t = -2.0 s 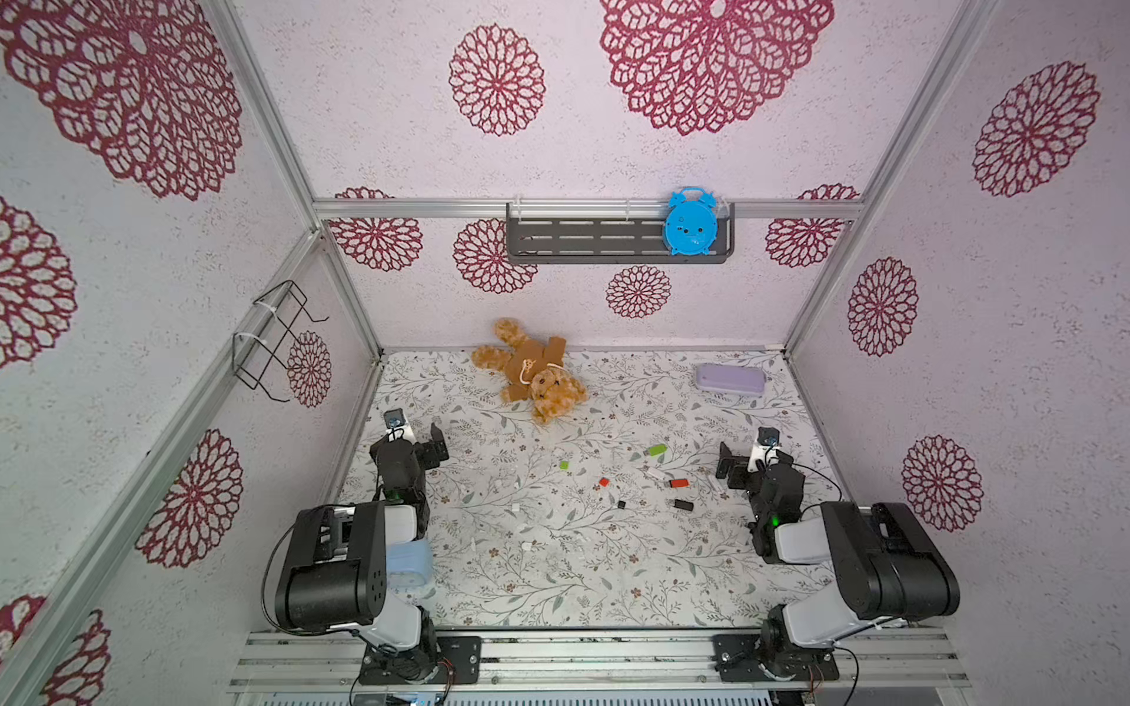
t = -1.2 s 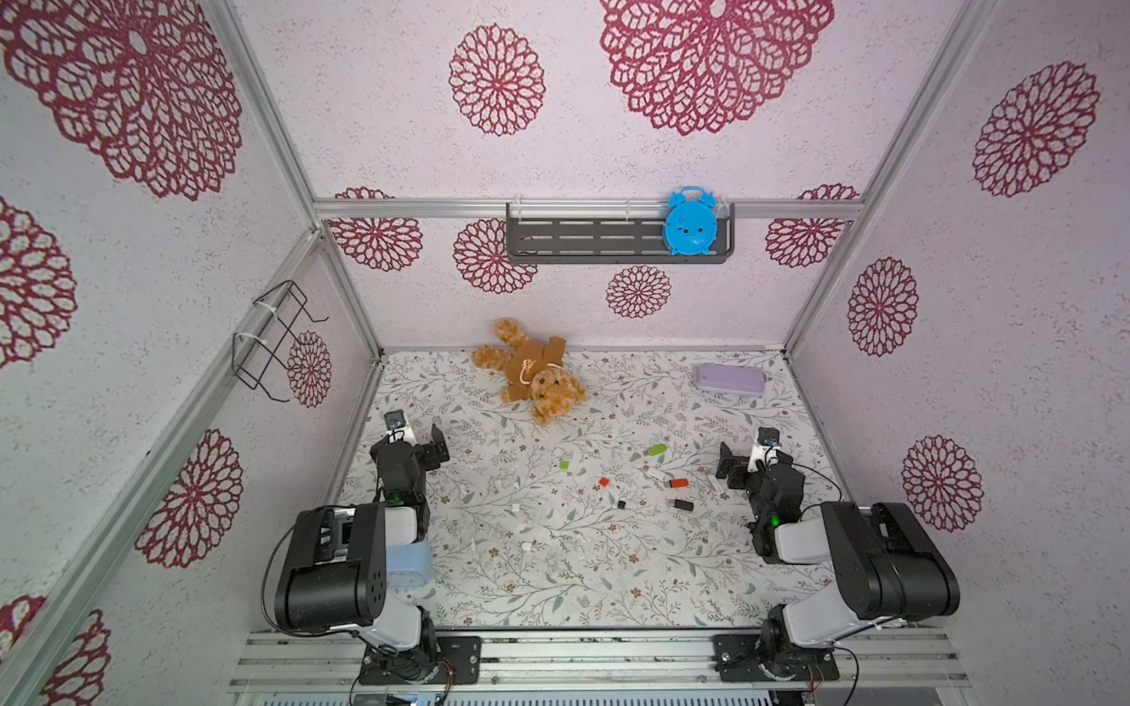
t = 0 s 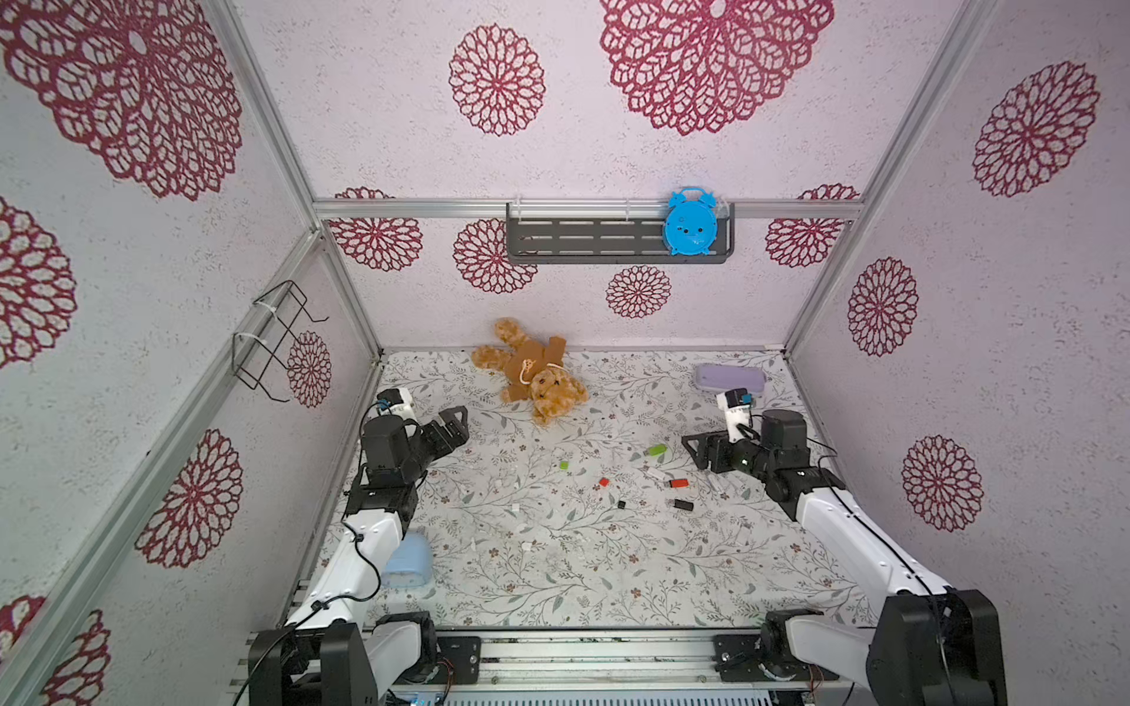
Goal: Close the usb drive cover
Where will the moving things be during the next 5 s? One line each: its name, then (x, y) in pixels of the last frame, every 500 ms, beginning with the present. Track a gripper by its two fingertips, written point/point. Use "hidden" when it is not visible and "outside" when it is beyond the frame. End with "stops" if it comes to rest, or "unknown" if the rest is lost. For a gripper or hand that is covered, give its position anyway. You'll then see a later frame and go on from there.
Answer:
robot's left gripper: (429, 426)/(464, 409) (460, 444)/(493, 428) (463, 443)/(497, 430) stops
robot's right gripper: (684, 441)/(712, 437) (632, 467)/(651, 448) (606, 475)/(620, 461) (588, 473)/(601, 462) (584, 482)/(596, 472) (591, 490)/(603, 480) (596, 497)/(607, 486) (608, 499)/(617, 485) stops

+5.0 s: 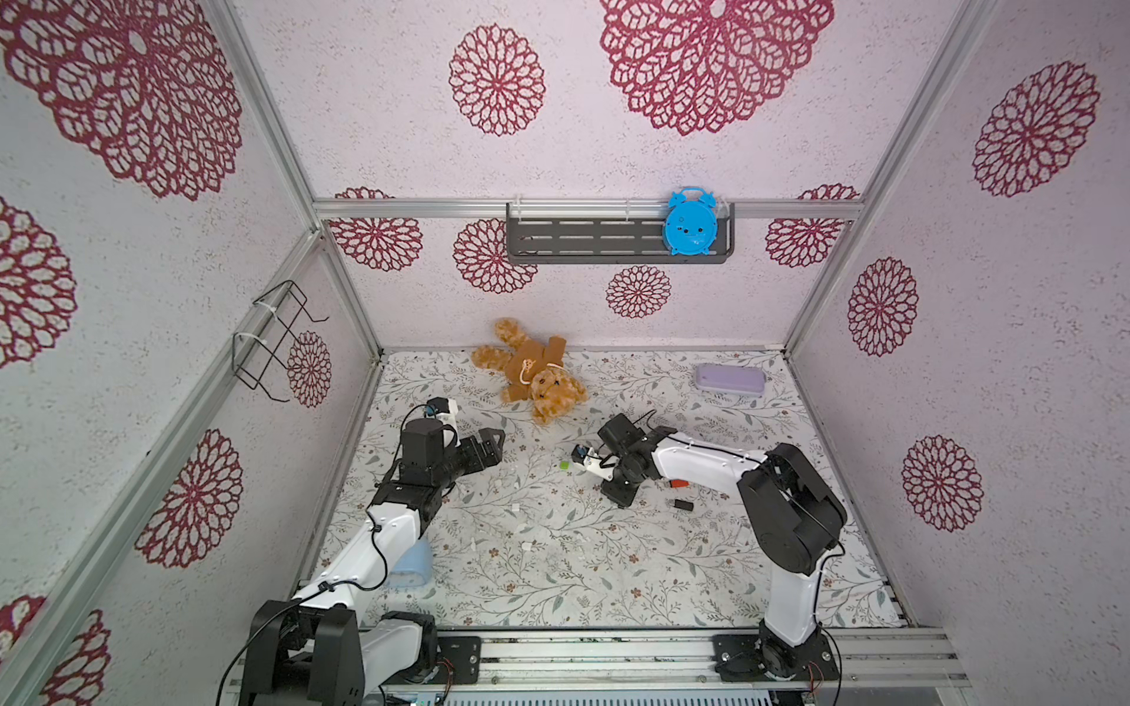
red usb cap: hidden hidden (597, 473) (597, 469) (595, 468) hidden hidden hidden (593, 453) stops
robot's left gripper: (467, 444)/(503, 434) (520, 455)/(547, 448) (568, 464)/(583, 458) (588, 465)/(596, 461) (591, 466)/(598, 463) (594, 465)/(598, 463) (595, 463)/(598, 462) (594, 460)/(596, 459) (586, 450)/(589, 449) stops
robot's right gripper: (610, 494)/(613, 487) (603, 482)/(606, 473) (599, 478)/(602, 469) (597, 474)/(600, 465) (597, 470)/(600, 462) (596, 469)/(599, 461) (596, 468)/(599, 460) (613, 471)/(622, 455) (672, 460)/(687, 452) (664, 475)/(681, 467) (662, 484)/(679, 477)

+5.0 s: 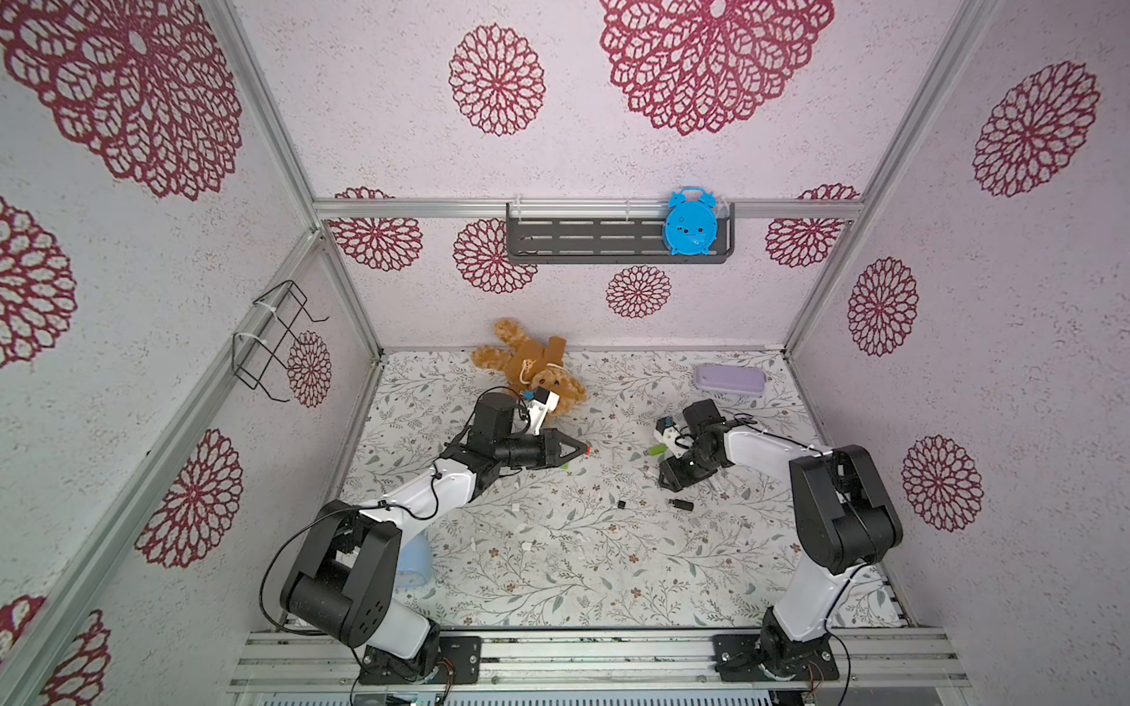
robot's right gripper: (662, 484)/(679, 477) (672, 494)/(683, 488) (668, 493)/(676, 488) (653, 501)/(661, 495) (655, 506)/(665, 499) (654, 506)/(663, 499) (653, 502)/(662, 496) (653, 502)/(660, 498) (644, 486)/(649, 481) (619, 489)/(623, 482) (613, 479)/(617, 472)

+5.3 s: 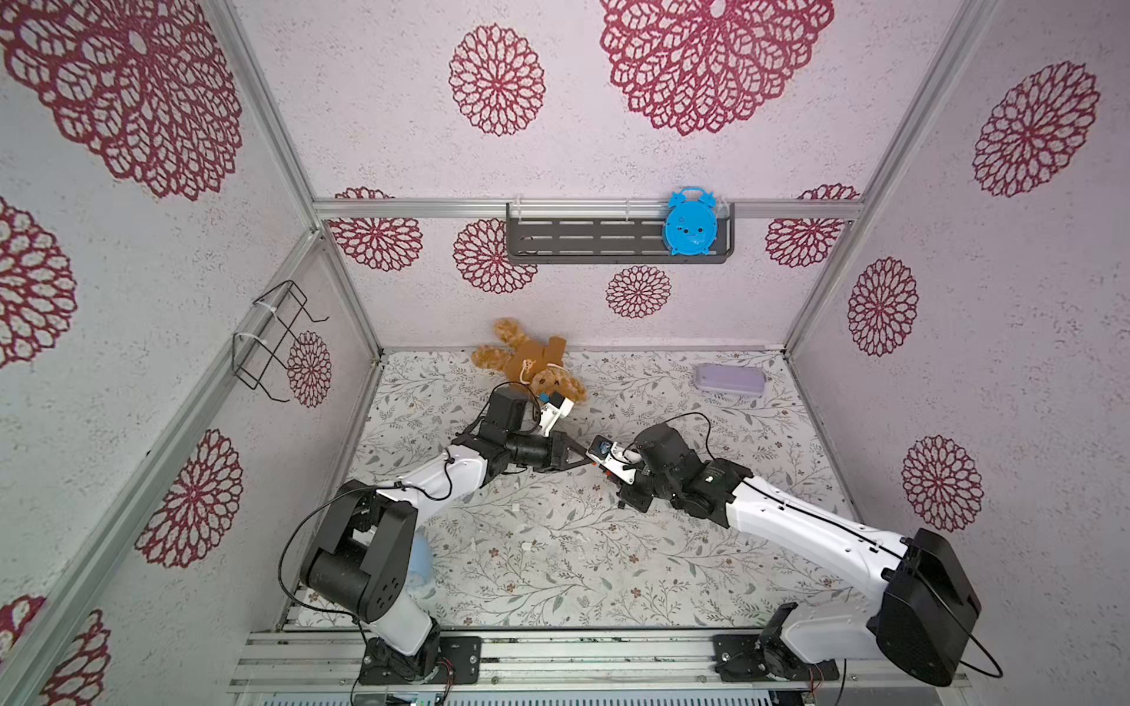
red usb drive: (611, 475) (609, 474) (607, 473) (607, 472) (608, 471) (609, 471) (609, 469) (608, 468) (617, 466) (620, 456) (613, 450)
robot's left gripper: (592, 459)/(594, 458) (593, 461)/(596, 460) (594, 459)/(596, 458) (596, 460)/(598, 459) (596, 463)/(598, 463) (598, 464)/(600, 464) (600, 463)/(602, 463) (601, 460)/(603, 460) (599, 457)/(605, 457) (539, 424)/(567, 427) (483, 430)/(526, 433)
robot's right gripper: (611, 478)/(614, 471) (609, 477)/(612, 470) (608, 477)/(612, 469) (609, 476)/(612, 469) (610, 478)/(613, 472) (610, 478)/(614, 471) (609, 475)/(613, 468) (607, 472)/(611, 466) (611, 468)/(615, 462) (629, 459)/(634, 455) (611, 459)/(616, 455)

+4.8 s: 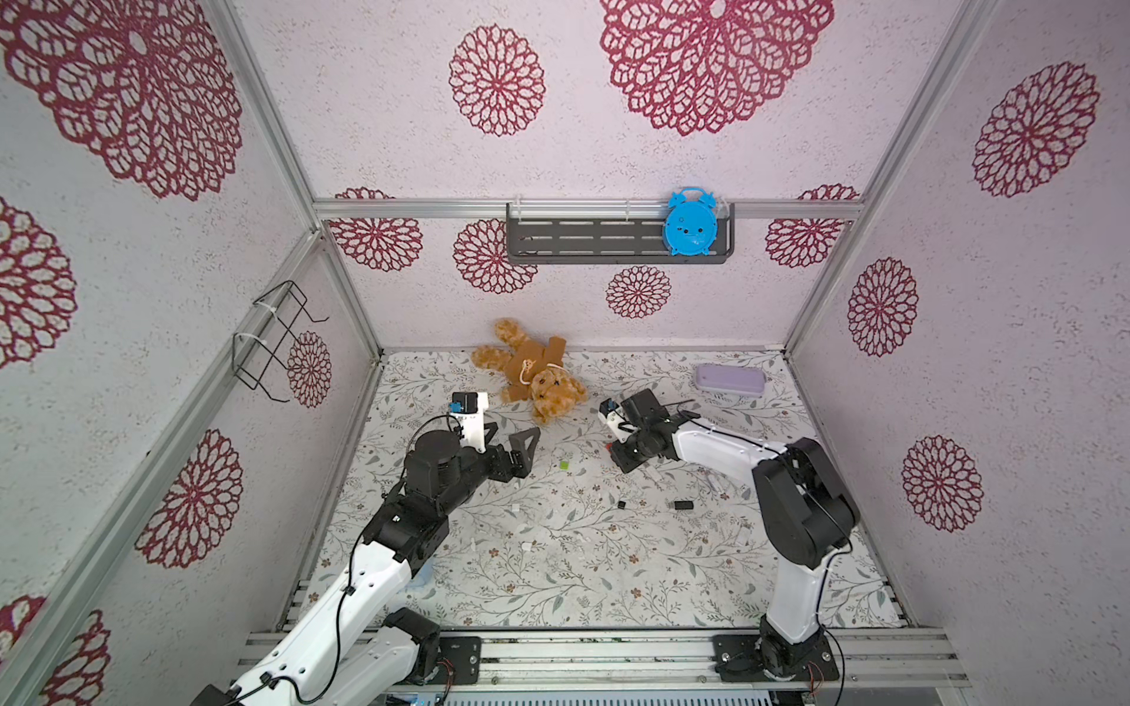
green usb cap: (563, 464) (563, 464) (563, 464) (563, 464) hidden hidden hidden hidden (581, 487) hidden hidden
robot's left gripper: (497, 425)/(538, 430) (473, 432)/(518, 434) (458, 434)/(504, 430) (449, 442)/(495, 435) (447, 443)/(493, 436) (449, 444)/(494, 436) stops
robot's right gripper: (616, 457)/(621, 454) (608, 457)/(617, 451) (587, 451)/(598, 442) (550, 456)/(560, 447) (550, 460)/(560, 452) (555, 465)/(564, 457) (566, 474)/(572, 468) (580, 493)/(587, 487) (574, 470)/(585, 461) (565, 483)/(576, 473) (568, 492)/(579, 483)

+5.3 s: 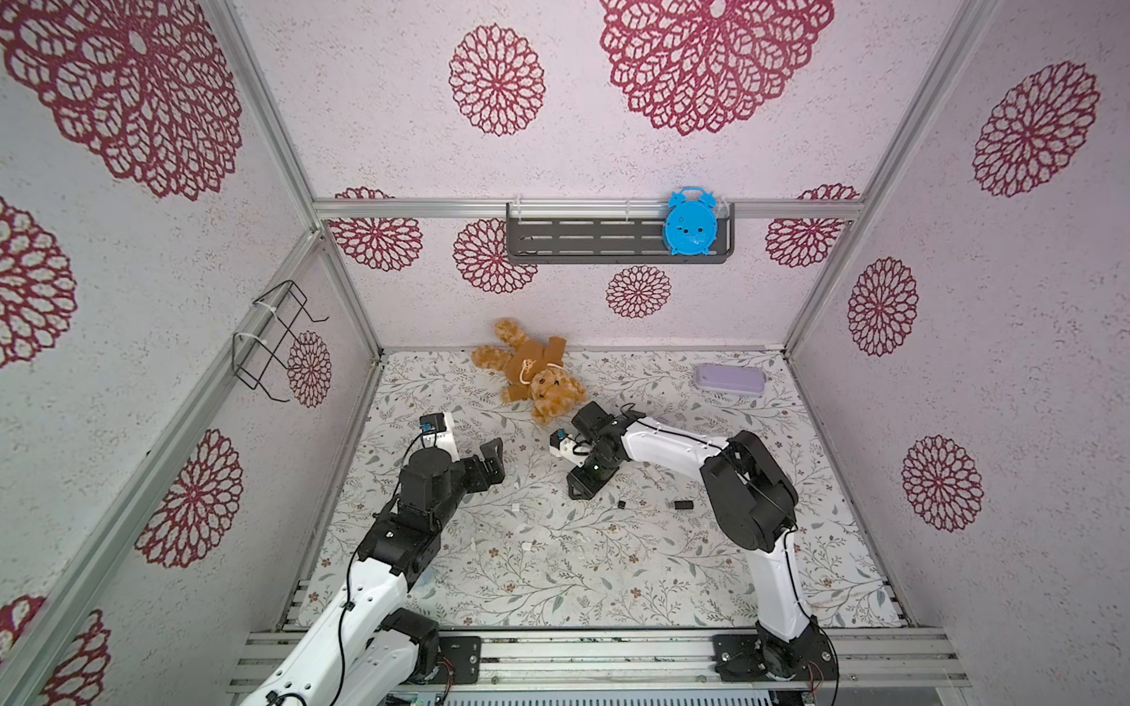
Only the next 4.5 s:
robot's left gripper: (455, 449)/(499, 441) (455, 449)/(499, 441) (455, 449)/(498, 441) (455, 449)/(498, 441) (455, 449)/(498, 441) (473, 457)/(514, 449) (542, 459)/(563, 451) (571, 468)/(582, 461) (578, 469)/(585, 464) (580, 469)/(586, 465)
robot's right gripper: (572, 497)/(582, 487) (581, 497)/(590, 486) (581, 497)/(589, 486) (582, 497)/(588, 488) (583, 496)/(587, 489) (592, 501)/(596, 495) (591, 484)/(596, 477) (587, 478)/(592, 471) stops

